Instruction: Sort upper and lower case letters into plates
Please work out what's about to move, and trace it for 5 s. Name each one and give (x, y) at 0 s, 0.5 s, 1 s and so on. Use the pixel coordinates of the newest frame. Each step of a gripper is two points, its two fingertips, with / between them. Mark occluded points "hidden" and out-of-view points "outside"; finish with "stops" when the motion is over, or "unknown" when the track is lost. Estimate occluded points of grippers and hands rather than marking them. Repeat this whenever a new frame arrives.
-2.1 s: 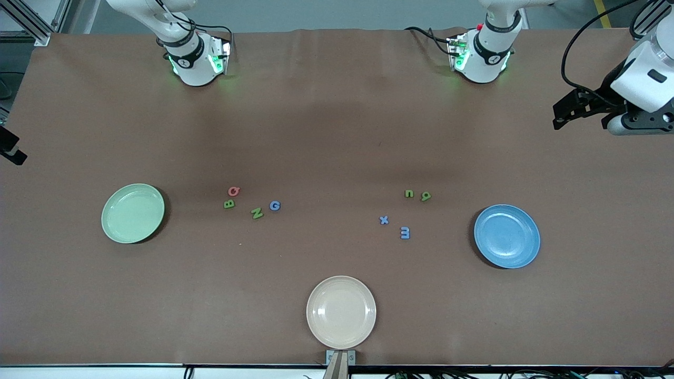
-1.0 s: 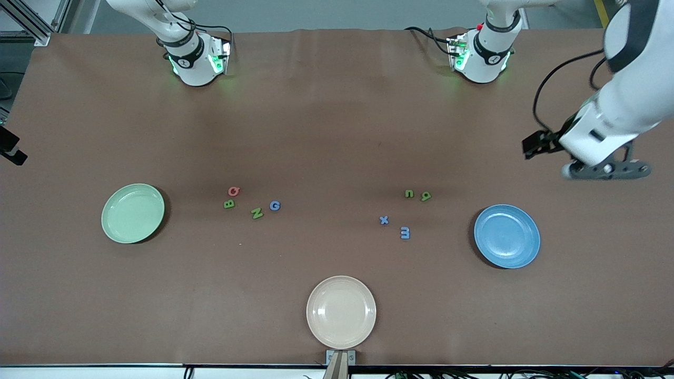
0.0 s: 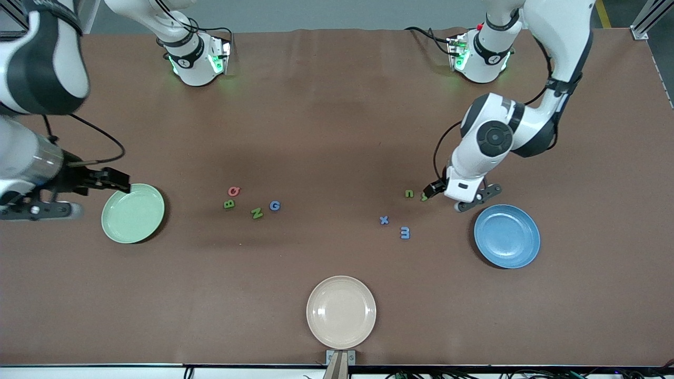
green letter p: (425, 196) hidden hidden hidden hidden hidden hidden hidden (520, 228) stops
robot's left gripper: (433, 193)/(457, 180) (418, 199)/(439, 186) (421, 200)/(437, 189) (423, 201)/(431, 195) (440, 215)/(448, 208) (504, 228)/(513, 222) (519, 227)/(531, 220) (503, 230)/(526, 216) (447, 217)/(469, 202) (413, 200)/(435, 191) (405, 198)/(425, 191)
robot's right gripper: (89, 192)/(128, 189) (153, 202)/(187, 199) (190, 206)/(220, 202) (203, 211)/(231, 207) (207, 212)/(234, 208) (208, 213)/(235, 209) (212, 209)/(239, 204) (217, 205)/(241, 200) (221, 204)/(237, 201) (222, 205)/(232, 203) (192, 211)/(203, 208)

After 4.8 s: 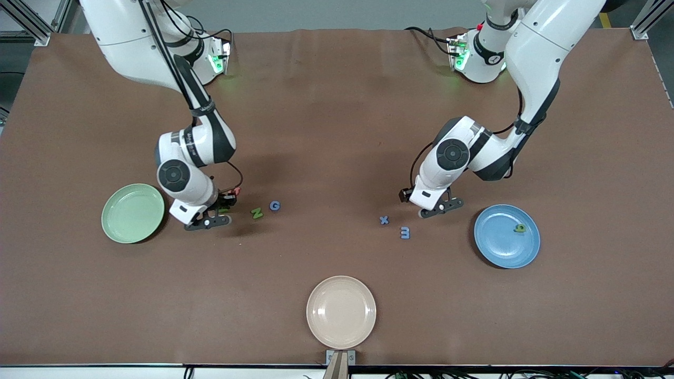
green letter B: (222, 210) hidden hidden (145, 205) hidden (145, 205) (145, 205) (145, 205) (145, 205) (145, 205) hidden
robot's left gripper: (409, 198)/(430, 191) (400, 195)/(418, 189) (403, 195)/(416, 191) (408, 199)/(415, 196) (446, 222)/(453, 218) (507, 227)/(515, 223) (494, 225)/(517, 213) (471, 221)/(497, 209) (431, 226)/(459, 218) (402, 226)/(428, 222) (399, 233)/(421, 231)
robot's right gripper: (217, 208)/(227, 206) (144, 213)/(154, 210) (137, 206)/(147, 203) (131, 206)/(156, 200) (174, 197)/(199, 204) (214, 189)/(234, 203) (223, 185)/(242, 198) (227, 184)/(242, 194) (231, 187)/(240, 193) (231, 188)/(239, 193) (203, 196)/(213, 201)

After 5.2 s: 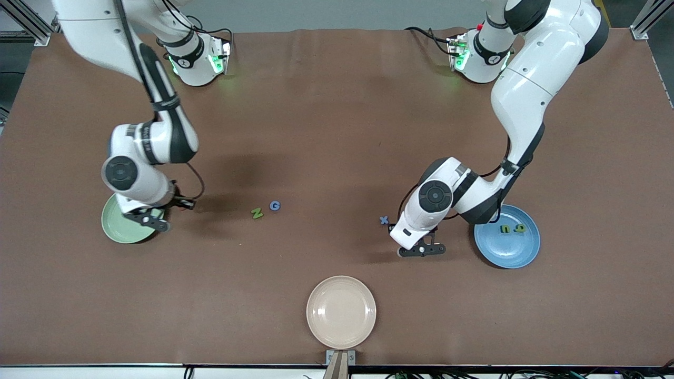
robot's left gripper: (400, 234)/(417, 232) (402, 233)/(415, 232) (405, 235)/(413, 234) (468, 251)/(477, 249) (508, 238)/(516, 236) (489, 231)/(504, 227) (458, 241)/(486, 232) (395, 231)/(420, 220) (377, 227)/(398, 215) (375, 224)/(391, 214) (380, 224)/(387, 220)
robot's right gripper: (176, 202)/(186, 206) (135, 207)/(146, 209) (141, 209)/(152, 210) (138, 209)/(161, 213) (187, 202)/(211, 214) (230, 196)/(244, 218) (251, 198)/(264, 219) (252, 202)/(261, 218) (254, 205)/(261, 218) (252, 209)/(257, 216) (198, 211)/(206, 217)

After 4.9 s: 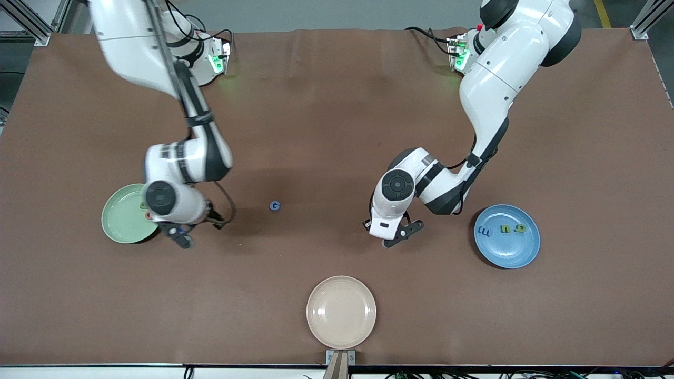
robot's left gripper: (380, 223)/(387, 219) (401, 241)/(407, 236) (465, 253)/(472, 248) (504, 244)/(511, 239) (515, 254)/(533, 240) (563, 250)/(597, 238) (588, 215)/(624, 204) (607, 185)/(647, 174) (609, 175)/(652, 166) (599, 156)/(644, 148) (600, 135)/(644, 127)
robot's right gripper: (208, 211)/(216, 217) (138, 209)/(147, 212) (130, 207)/(139, 208) (128, 202)/(150, 206) (195, 194)/(220, 206) (246, 194)/(269, 207) (260, 201)/(284, 212) (269, 198)/(287, 205) (269, 200)/(283, 206) (272, 201)/(280, 205) (215, 199)/(225, 202)

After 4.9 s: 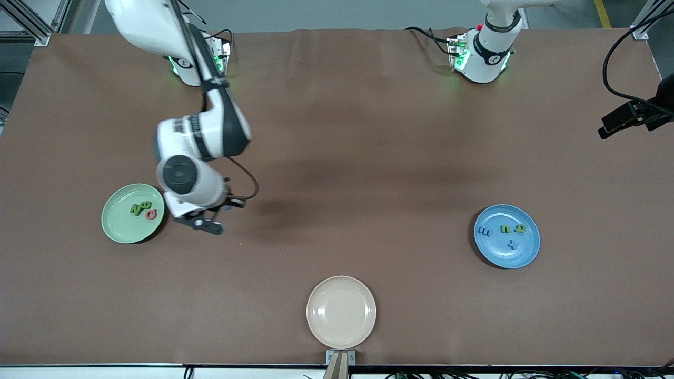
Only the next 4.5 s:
blue letter G: hidden (165, 212) (136, 214) (132, 216) (139, 219) stops
robot's left gripper: (600, 137)/(643, 128) (598, 134)/(641, 127) (588, 138)/(631, 132) (581, 139)/(624, 134) (582, 140)/(626, 136) (580, 142)/(623, 139) (581, 141)/(624, 138) (580, 142)/(623, 139) stops
robot's right gripper: (226, 199)/(236, 202) (163, 205)/(174, 206) (132, 209)/(143, 209) (122, 209)/(133, 209) (128, 210)/(145, 210) (129, 199)/(157, 200) (123, 169)/(154, 171) (85, 155)/(121, 159) (58, 146)/(98, 149) (58, 145)/(97, 149)

